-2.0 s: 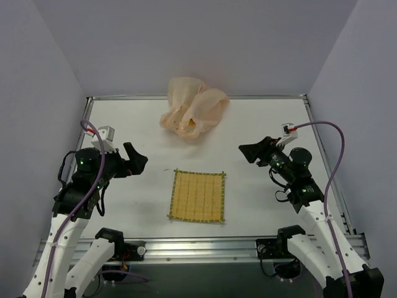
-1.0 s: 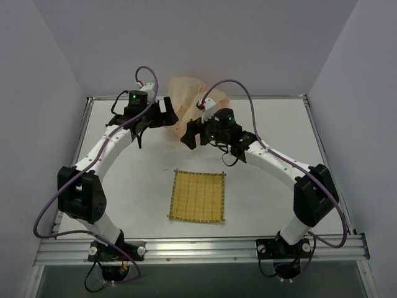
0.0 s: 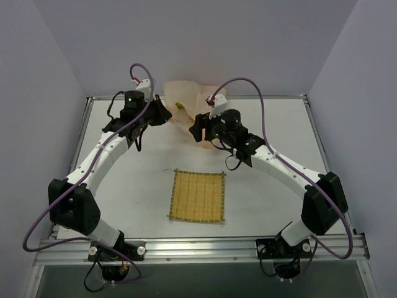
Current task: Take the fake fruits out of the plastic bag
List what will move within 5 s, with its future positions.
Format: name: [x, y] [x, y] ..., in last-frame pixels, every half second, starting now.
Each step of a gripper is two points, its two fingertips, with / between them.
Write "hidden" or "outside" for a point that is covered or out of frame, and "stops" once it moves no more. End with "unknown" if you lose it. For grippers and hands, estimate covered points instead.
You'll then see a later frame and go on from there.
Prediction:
peach plastic bag with banana print: [195, 112] [198, 112] [199, 114] [199, 117] [197, 123] [195, 116] [195, 116] [198, 133] [199, 134] stops
bunch of red fruits with green leaves: hidden hidden [198, 122] [197, 126] hidden hidden hidden [197, 131] hidden [196, 132] [196, 133]
robot's left gripper: [173, 114]/[173, 114] [183, 119]/[183, 119] [181, 119]/[181, 119] [160, 86]/[160, 86] [159, 82]/[159, 82] [156, 73]/[156, 73] [155, 73]/[155, 73] [157, 122]/[157, 122] [158, 135]/[169, 133] [165, 165]/[180, 163] [180, 138]/[197, 135]
robot's right gripper: [190, 129]/[201, 124] [208, 133]/[228, 131] [226, 132]/[226, 132] [224, 79]/[224, 79] [223, 91]/[223, 91] [223, 85]/[223, 85] [221, 84]/[221, 84] [227, 130]/[227, 130] [227, 137]/[227, 137] [226, 131]/[226, 131] [225, 135]/[225, 135]

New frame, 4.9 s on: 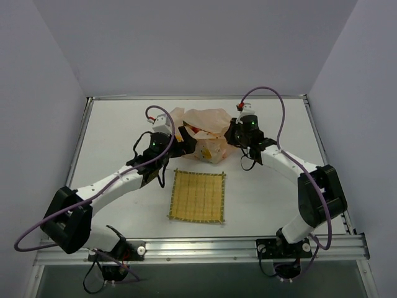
robot's left gripper: [179, 143]/[196, 140] [184, 133]/[184, 133] [171, 158]/[171, 158] [174, 162]/[174, 162] [181, 160]/[181, 160] [182, 160]/[182, 160] [181, 159]/[181, 159] [182, 159]/[182, 159] [183, 156]/[183, 156] [168, 153]/[185, 153] [157, 127]/[178, 127]
robot's right gripper: [225, 134]/[225, 134] [224, 135]/[224, 135] [228, 129]/[228, 129] [231, 137]/[239, 138] [226, 127]/[237, 127] [193, 145]/[202, 139] [187, 149]/[193, 143] [190, 118]/[190, 118] [186, 117]/[186, 117] [195, 104]/[212, 100] [211, 122]/[211, 122]

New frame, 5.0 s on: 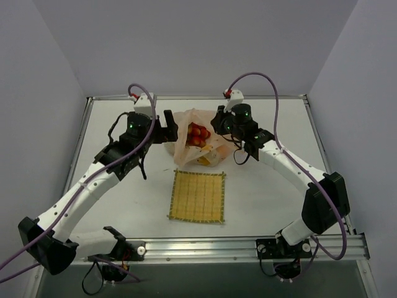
bunch of red fruits with green leaves: [197, 135] [197, 135] [195, 135] [195, 135] [194, 135] hidden hidden [191, 132] [193, 131] [189, 130] [189, 162]
robot's left gripper: [157, 126]/[179, 127] [175, 129]/[189, 131] [174, 129]/[174, 129] [174, 127]/[174, 127] [175, 127]/[175, 127] [171, 127]/[171, 127] [171, 126]/[171, 126] [163, 123]/[163, 123] [164, 122]/[164, 122] stops
robot's right gripper: [211, 122]/[211, 122] [205, 132]/[205, 132] [214, 147]/[215, 147] [217, 147]/[222, 147] [188, 132]/[196, 129] [178, 134]/[192, 127] [182, 131]/[187, 129] [190, 133]/[196, 131] [190, 129]/[196, 126] [186, 123]/[192, 120] [190, 139]/[196, 135]

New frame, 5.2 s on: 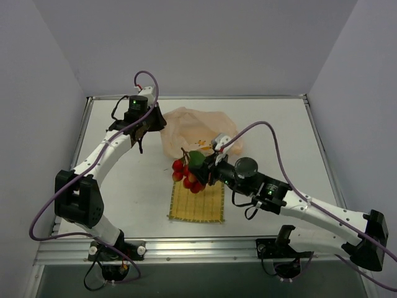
peach plastic bag with banana print: [201, 135] [201, 135] [201, 135] [202, 136] [204, 139] [208, 141] [215, 141] [219, 141] stops
bunch of red fruits with green leaves: [189, 172] [198, 184] [195, 189] stops
robot's left gripper: [167, 122]/[167, 122] [167, 121]/[167, 121] [167, 120]/[167, 120] [170, 122]/[170, 122] [169, 126]/[169, 126] [177, 130]/[177, 130] [175, 147]/[189, 147] [182, 155]/[194, 153] [188, 148]/[188, 148] [189, 151]/[189, 151] [189, 155]/[189, 155]
robot's right gripper: [189, 167]/[194, 163] [195, 185]/[200, 182] [183, 190]/[192, 183] [190, 147]/[192, 146] [190, 144]/[191, 143] [208, 155]/[210, 154] [210, 157]/[222, 156] [213, 150]/[231, 152] [212, 132]/[226, 138] [214, 134]/[229, 141] [217, 144]/[235, 150]

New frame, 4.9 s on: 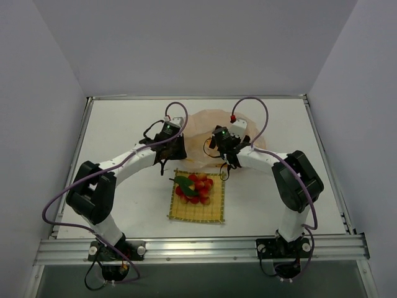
orange and green mango: hidden hidden [211, 138] [204, 148] [216, 188] [217, 191] [214, 191] [215, 192] stops
robot's left gripper: [189, 155]/[189, 155] [190, 155]/[190, 155] [189, 154]/[189, 154] [187, 151]/[187, 151] [184, 148]/[184, 148] [184, 148]/[184, 148] [184, 147]/[184, 147] [184, 147]/[184, 147] [183, 146]/[183, 146] [183, 147]/[186, 147] [182, 145]/[196, 144]
robot's right gripper: [217, 142]/[235, 149] [218, 147]/[229, 151] [207, 140]/[218, 141] [203, 159]/[212, 155] [214, 198]/[225, 196] [214, 201]/[226, 201] [205, 198]/[220, 200] [209, 194]/[219, 195] [202, 144]/[203, 144] [193, 142]/[198, 141] [194, 153]/[194, 153]

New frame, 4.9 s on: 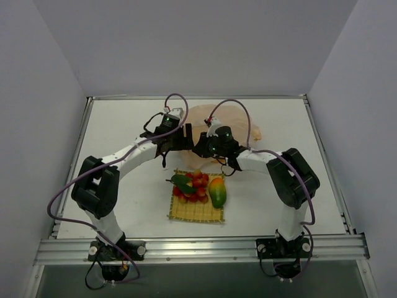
peach plastic bag with banana print: [218, 135] [217, 135] [215, 133] [214, 132] [211, 134] [208, 131] [206, 131] [206, 131] [206, 130] [207, 129] [210, 132]
small green pear: hidden hidden hidden hidden [191, 136] [187, 132] [185, 131] [185, 132] [185, 132] [185, 130] [190, 135]
robot's left gripper: [182, 145]/[195, 145] [182, 138]/[195, 137] [185, 135]/[185, 135] [189, 118]/[189, 118] [181, 147]/[181, 147] [181, 137]/[181, 137] [162, 130]/[181, 127] [142, 123]/[154, 114] [155, 127]/[162, 113] [164, 119]/[165, 115] [171, 105]/[171, 105]
robot's right gripper: [192, 150]/[192, 150] [194, 151]/[194, 151] [202, 138]/[204, 138] [209, 141]/[211, 141] [208, 142]/[214, 142] [191, 137]/[201, 134] [189, 145]/[199, 141] [191, 140]/[201, 137] [189, 143]/[199, 140] [187, 145]/[196, 142] [193, 140]/[203, 137]

